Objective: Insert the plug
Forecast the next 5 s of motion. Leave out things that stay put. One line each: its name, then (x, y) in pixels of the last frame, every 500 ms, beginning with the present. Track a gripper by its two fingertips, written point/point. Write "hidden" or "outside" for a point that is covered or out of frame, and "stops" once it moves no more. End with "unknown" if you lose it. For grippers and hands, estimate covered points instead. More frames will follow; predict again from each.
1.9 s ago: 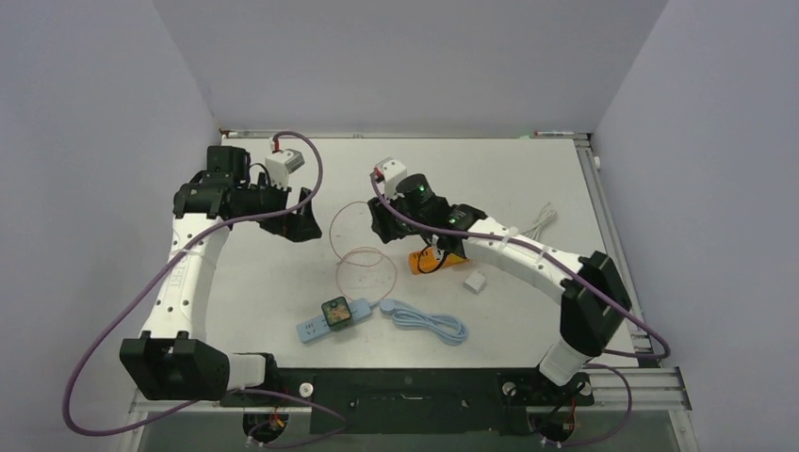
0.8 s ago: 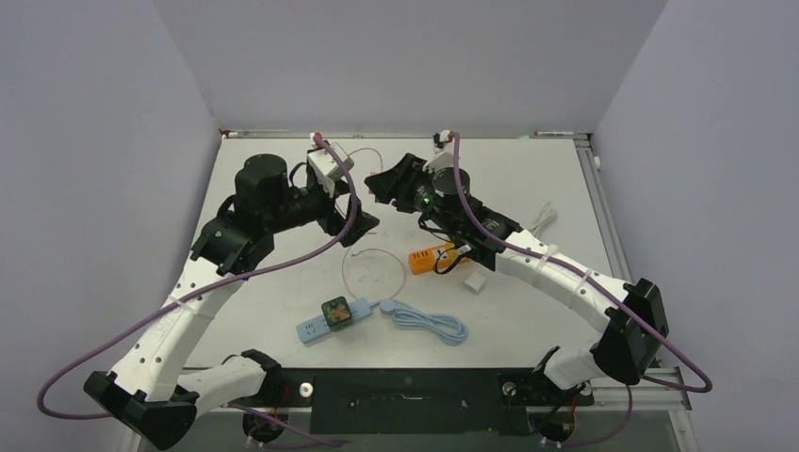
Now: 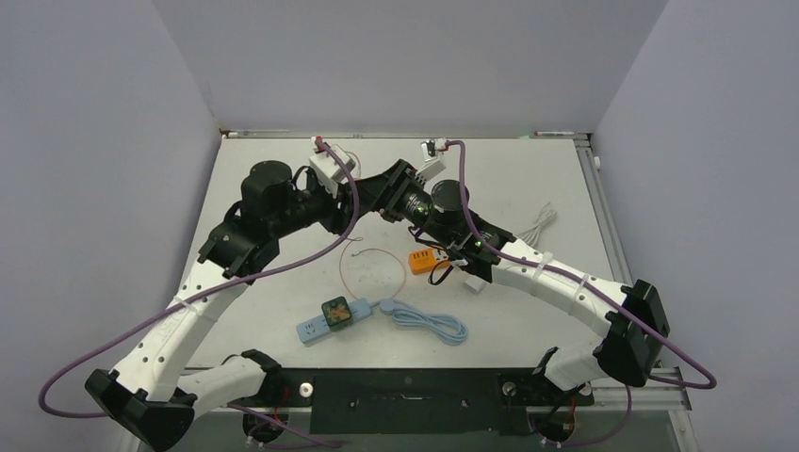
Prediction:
pink charger plug with thin cable: hidden hidden (356, 189) hidden hidden (373, 202) (430, 183) (472, 200) hidden hidden hidden
robot's left gripper: (355, 192)/(368, 204) (354, 196)/(361, 205) (352, 200)/(359, 209) (354, 203)/(360, 213) (355, 209)/(362, 219) (354, 211)/(361, 220) (350, 211)/(373, 245) (344, 215)/(368, 246) (341, 220)/(365, 250) stops
robot's right gripper: (345, 188)/(355, 193) (344, 192)/(357, 198) (346, 196)/(360, 200) (349, 198)/(362, 201) (352, 194)/(367, 197) (351, 198)/(363, 201) (448, 157)/(464, 161) (466, 199)/(483, 201) (451, 216)/(469, 215) stops

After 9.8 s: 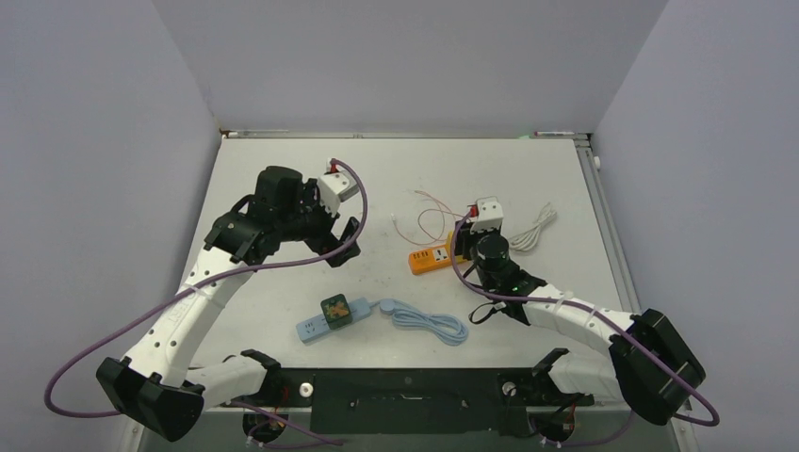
orange power strip with yellow cube: (442, 255) (441, 254) (440, 252) (431, 247) stops
robot's left gripper: (334, 223)/(360, 250) (333, 223)/(359, 250) (337, 225)/(361, 250) (338, 222)/(362, 248) (337, 222)/(361, 247) (332, 219)/(357, 244) (324, 219)/(350, 243) (320, 222)/(346, 245) (316, 219)/(343, 241) stops
robot's right gripper: (459, 228)/(476, 225) (455, 228)/(473, 226) (454, 233)/(472, 231) (445, 226)/(462, 225) (441, 223)/(458, 221) (439, 223)/(456, 222) (438, 261)/(472, 254) (432, 247)/(467, 238) (458, 262)/(497, 265) (457, 281)/(491, 287) (458, 278)/(476, 282)

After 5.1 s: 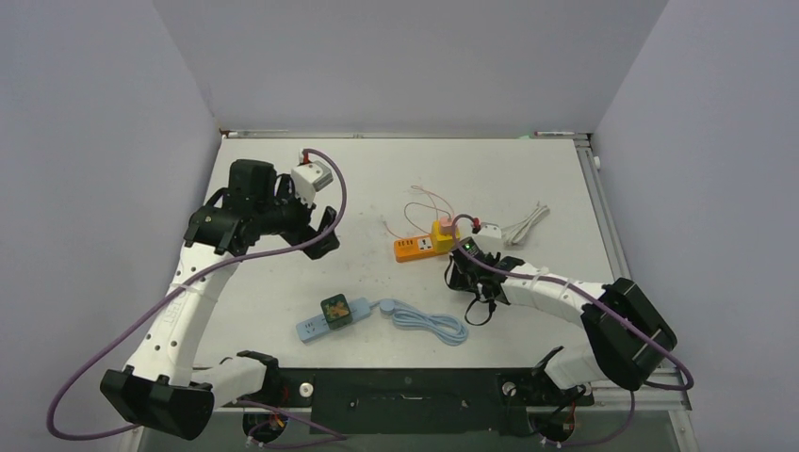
white charger plug: hidden hidden (380, 263) (349, 278) (334, 280) (336, 273) (351, 266) (354, 266) (395, 255) (402, 255) (410, 253)
robot's left gripper: (311, 219)/(339, 243) (316, 230)/(335, 264) (330, 237)/(338, 286) (337, 252)/(336, 301) (337, 271)/(335, 290) (337, 265)/(339, 276) (350, 265)/(353, 275) (353, 264)/(357, 277) (335, 266)/(348, 303) (325, 285)/(334, 320) (333, 300)/(337, 321)
robot's right gripper: (458, 278)/(475, 281) (440, 284)/(456, 281) (381, 276)/(391, 267) (358, 293)/(360, 285) (341, 292)/(342, 285) (345, 278)/(352, 252) (356, 274)/(356, 244) (357, 274)/(356, 261) (397, 255)/(401, 245) (408, 256)/(413, 246) (414, 254)/(419, 245)

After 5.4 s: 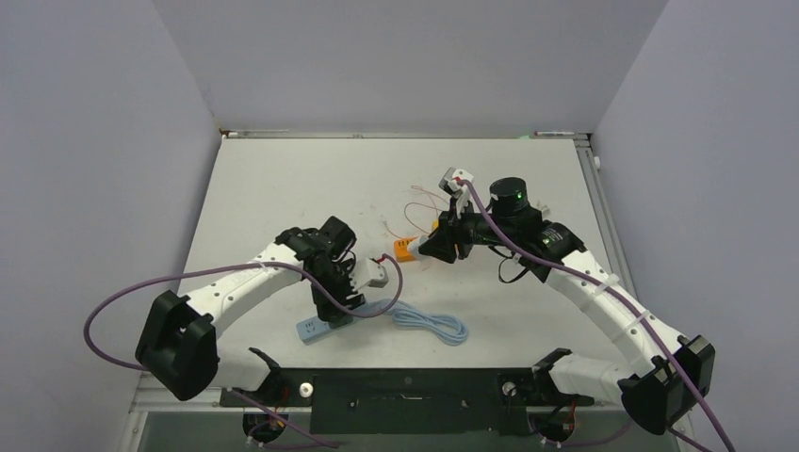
white charger plug: (418, 247) (424, 244) (378, 250) (343, 280) hidden hidden hidden hidden hidden hidden hidden
blue power strip with green cube: (335, 320) (352, 313) (357, 310) stops
coiled blue power cord: (424, 322) (439, 323) stops
robot's left gripper: (335, 301)/(339, 321) (353, 296)/(357, 315) (347, 236)/(362, 269) (269, 238)/(300, 254) (258, 249)/(289, 254) (260, 252)/(291, 258) (260, 253)/(291, 258) (260, 253)/(291, 258) (260, 252)/(290, 258) (260, 252)/(290, 258) (257, 246)/(288, 253)
robot's right gripper: (421, 248)/(427, 239) (427, 244)/(433, 236) (397, 240)/(402, 230) (344, 283)/(343, 272) (332, 307)/(329, 295) (334, 313)/(330, 302) stops

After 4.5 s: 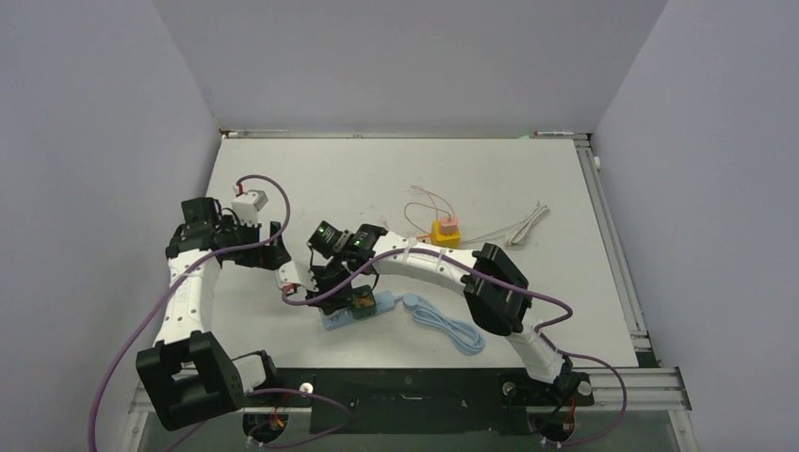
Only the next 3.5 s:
robot's left gripper: (259, 252)/(290, 258) (257, 246)/(288, 253) (257, 249)/(287, 259) (257, 249)/(287, 260) (254, 243)/(285, 254) (253, 235)/(287, 242) (256, 245)/(290, 244) (271, 235)/(304, 237)
robot's right gripper: (327, 312)/(323, 301) (329, 312)/(325, 301) (333, 313)/(329, 303) (335, 315)/(331, 300) (339, 307)/(338, 271) (420, 205)/(453, 181) (543, 240)/(578, 253) (526, 234)/(561, 244)

